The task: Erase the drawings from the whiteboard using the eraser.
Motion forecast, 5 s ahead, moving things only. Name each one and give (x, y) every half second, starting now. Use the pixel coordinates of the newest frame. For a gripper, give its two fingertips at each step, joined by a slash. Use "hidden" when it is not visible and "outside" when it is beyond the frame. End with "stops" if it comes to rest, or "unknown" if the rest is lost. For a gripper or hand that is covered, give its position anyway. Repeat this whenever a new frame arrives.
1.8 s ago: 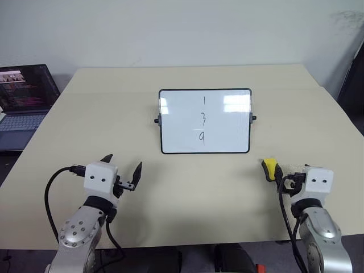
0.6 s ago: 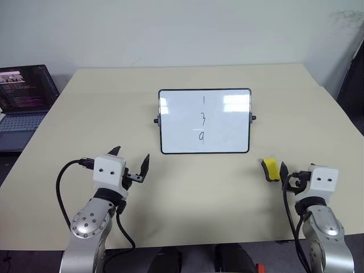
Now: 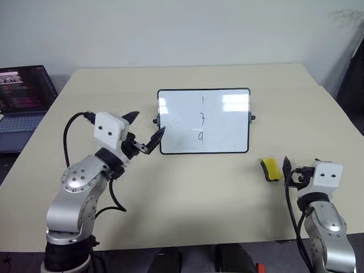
yellow and black eraser: (271, 169) (271, 169) (271, 169) (271, 169) (271, 169) (271, 169) (271, 169) (272, 169) (272, 169) (274, 170) (276, 162)
left gripper: (139, 112)/(166, 127) (166, 146)/(176, 169) (177, 150)/(181, 175) (182, 150)/(185, 177) (183, 150)/(187, 177) (183, 149)/(187, 176) stops
right gripper: (286, 156)/(316, 159) (284, 156)/(314, 157) (272, 145)/(300, 147) (261, 154)/(288, 152) (259, 161)/(284, 158) (259, 164)/(283, 161) (262, 163)/(280, 161) (264, 163)/(278, 162) (264, 165)/(278, 164) (266, 166)/(279, 165) (268, 158)/(282, 156)

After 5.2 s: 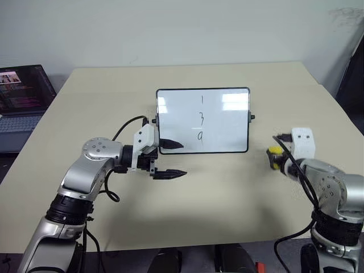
yellow and black eraser: (276, 158) (256, 125) (232, 102) (220, 96) (211, 96) (204, 93) (205, 99) (205, 105) (209, 107) (202, 106) (195, 104)
left gripper: (184, 147)/(187, 172) (178, 135)/(189, 156) (170, 126)/(188, 140) (168, 124)/(188, 136) (167, 124)/(187, 136) (166, 124)/(186, 136) (165, 121)/(186, 133) (164, 118)/(186, 130) (164, 114)/(187, 126) (165, 115)/(187, 128) (166, 117)/(188, 129)
right gripper: (269, 154)/(283, 152) (249, 124)/(262, 120) (225, 103)/(238, 98) (214, 98)/(226, 91) (206, 98)/(216, 91) (199, 96)/(209, 89) (200, 102)/(210, 95) (201, 108)/(211, 101) (204, 110)/(214, 103) (197, 108)/(207, 101) (190, 107)/(201, 99)

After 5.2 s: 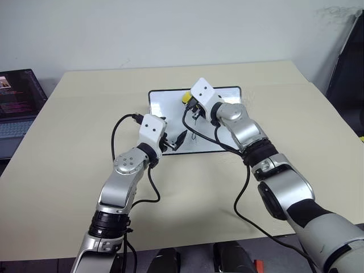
yellow and black eraser: (193, 103) (203, 93) (209, 91) (205, 104) (207, 106) (210, 98) (202, 100) (197, 102) (204, 101) (207, 101) (198, 104)
right gripper: (188, 106)/(198, 98) (198, 96)/(208, 88) (204, 93)/(214, 85) (201, 105)/(211, 98) (202, 107)/(212, 99) (205, 100)/(215, 92) (197, 102)/(207, 94) (192, 104)/(202, 96) (199, 103)/(209, 95) (202, 102)/(213, 94) (193, 105)/(203, 97)

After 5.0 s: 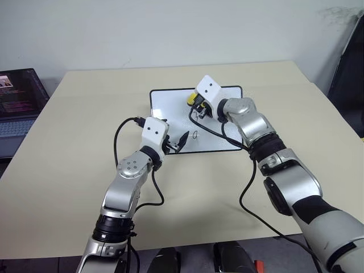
yellow and black eraser: (198, 104) (194, 99) (209, 100) (226, 107) (237, 117) (237, 118) (225, 106) (205, 99) (202, 107) (196, 123) (195, 130)
left gripper: (167, 119)/(189, 131) (167, 119)/(189, 131) (170, 123)/(191, 135) (168, 131)/(190, 144) (162, 138)/(185, 151) (164, 138)/(187, 151) (169, 140)/(190, 153) (174, 140)/(195, 152) (174, 139)/(195, 150) (172, 138)/(193, 148) (170, 139)/(192, 149)
right gripper: (193, 105)/(203, 97) (190, 101)/(200, 93) (205, 102)/(215, 94) (221, 109)/(232, 101) (232, 119)/(243, 112) (231, 120)/(242, 113) (220, 108)/(231, 101) (200, 101)/(210, 94) (197, 109)/(207, 102) (192, 125)/(202, 117) (191, 132)/(200, 125)

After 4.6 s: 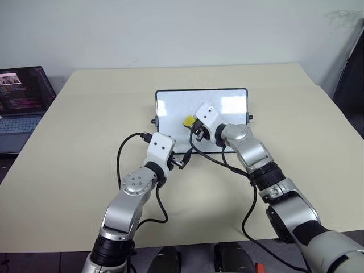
yellow and black eraser: (195, 127) (195, 131) (198, 104) (203, 105) (202, 115) (201, 122) (204, 119) (210, 113) (205, 124) (206, 120) (215, 118)
right gripper: (191, 129)/(200, 121) (191, 133)/(200, 126) (193, 106)/(203, 98) (198, 107)/(208, 100) (197, 117)/(207, 110) (196, 125)/(206, 117) (199, 122)/(209, 114) (205, 115)/(215, 107) (200, 126)/(210, 119) (201, 123)/(211, 115) (210, 120)/(220, 113)

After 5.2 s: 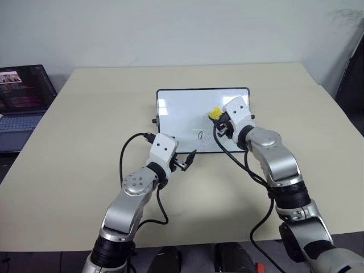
yellow and black eraser: (220, 119) (234, 134) (239, 135) (221, 121) (205, 115) (204, 125) (200, 148) (207, 126) (202, 136) (202, 150) (208, 129)
left gripper: (175, 137)/(197, 150) (167, 154)/(190, 164) (165, 152)/(187, 163) (167, 144)/(188, 157) (173, 149)/(194, 162) (173, 146)/(195, 159) stops
right gripper: (214, 122)/(225, 115) (228, 136)/(240, 130) (233, 136)/(244, 130) (215, 123)/(226, 117) (199, 117)/(210, 110) (199, 127)/(209, 120) (195, 151)/(205, 143) (202, 129)/(213, 121) (197, 138)/(207, 131) (197, 153)/(207, 145) (203, 132)/(213, 124)

